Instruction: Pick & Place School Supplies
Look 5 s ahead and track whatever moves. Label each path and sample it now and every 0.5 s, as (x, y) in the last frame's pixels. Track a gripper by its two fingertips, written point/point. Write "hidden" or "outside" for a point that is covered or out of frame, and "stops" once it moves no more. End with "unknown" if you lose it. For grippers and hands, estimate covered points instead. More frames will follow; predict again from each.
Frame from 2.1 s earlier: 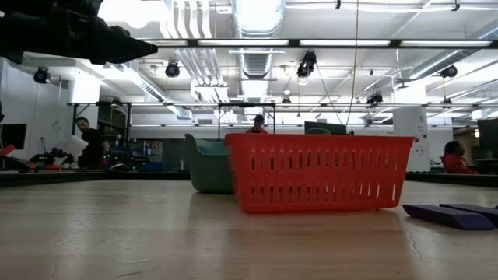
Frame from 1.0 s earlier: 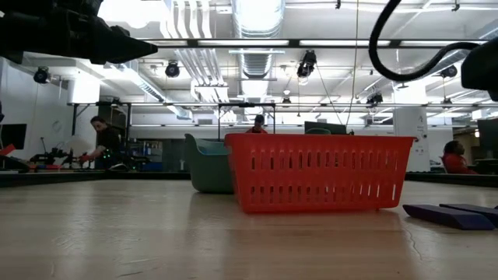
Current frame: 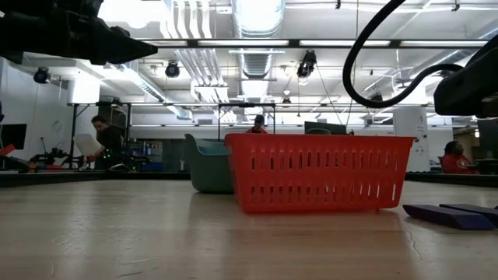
dark purple eraser: hidden hidden hidden (415, 85) (318, 83) (307, 139) (298, 186) (296, 197) stops
robot's right gripper: outside outside outside (413, 85)/(424, 89) (317, 81)/(326, 86) (286, 124)/(296, 128) (284, 166)/(300, 172) (276, 161)/(301, 170) (289, 74)/(306, 84) (347, 30)/(363, 41) (491, 2)/outside

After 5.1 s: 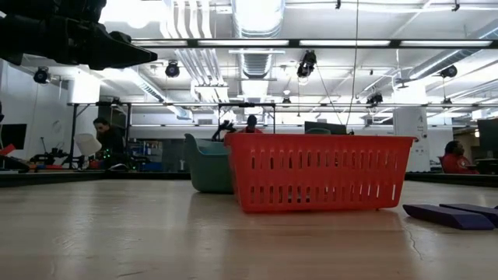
dark red eraser: hidden hidden hidden hidden hidden hidden hidden hidden (457, 103) (372, 105) (331, 113)
robot's right gripper: outside outside outside outside outside outside outside outside (451, 103)/(468, 107) (354, 98)/(365, 102) (327, 102)/(338, 107)

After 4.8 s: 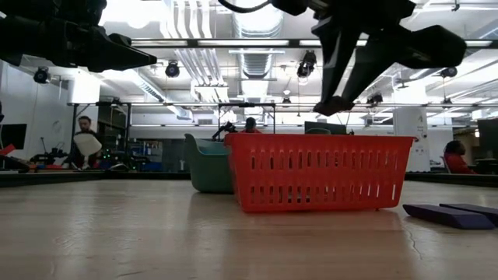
dark red eraser: (333, 106) (329, 123) (335, 176) (338, 194) stops
robot's left gripper: (159, 61)/(152, 61) (159, 61)/(152, 62) (160, 66)/(152, 66) (159, 69)/(152, 70) (159, 69)/(152, 70) (159, 70)/(152, 70) stops
robot's right gripper: (330, 103)/(341, 107) (323, 118)/(334, 122) (326, 155)/(339, 159) (329, 163)/(343, 166) (310, 157)/(342, 166) (313, 83)/(339, 96) (393, 31)/(426, 50) (456, 121)/outside (469, 191)/outside (477, 205)/outside (462, 218)/outside

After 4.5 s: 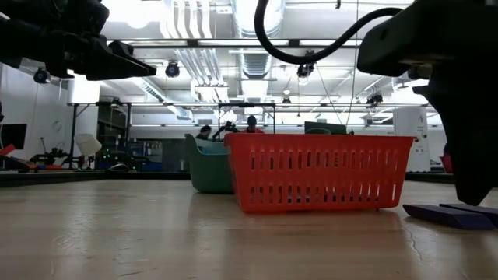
dark blue eraser: (479, 214) (483, 214) (486, 214) (489, 214) (491, 212) (492, 210) (477, 177) (397, 119) (338, 109) (330, 137) (335, 175)
purple eraser: (447, 216) (454, 213) (460, 210) (465, 208) stops
robot's right gripper: (477, 205)/outside (462, 218)/outside (468, 225)/outside outside outside outside (488, 180)/outside (389, 105)/(399, 108) (327, 103)/(338, 107) (323, 150)/(335, 153) (328, 163)/(342, 166)

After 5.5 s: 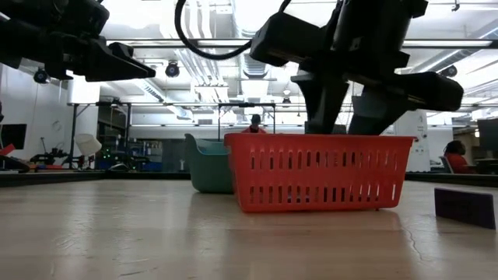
purple eraser: (465, 208) (465, 208) (465, 208) (465, 208) (465, 208) (466, 208) (465, 208) (464, 208) (421, 170) (367, 123) (322, 98)
robot's right gripper: (315, 158)/(340, 164) (327, 100)/(354, 108) (428, 85)/(469, 94) (447, 133)/(491, 141) (452, 189)/(491, 197) (457, 218)/(489, 226) (466, 222)/(480, 225) (470, 223)/(474, 224) (441, 135)/(444, 136) (345, 62)/(347, 63) (321, 101)/(323, 102)

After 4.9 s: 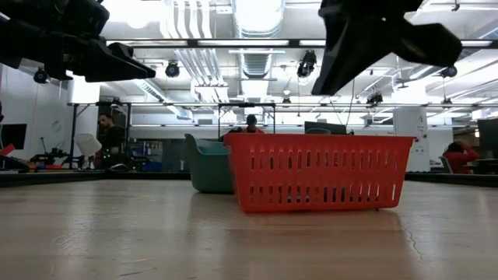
purple eraser: (324, 86) (310, 146) (306, 182) (307, 191) stops
robot's right gripper: (325, 91)/(327, 92) (306, 147)/(308, 148) (297, 148)/(307, 153) (284, 141)/(307, 151) (275, 41)/(292, 56) outside outside outside outside (415, 15)/(410, 22) (408, 45)/(404, 52)

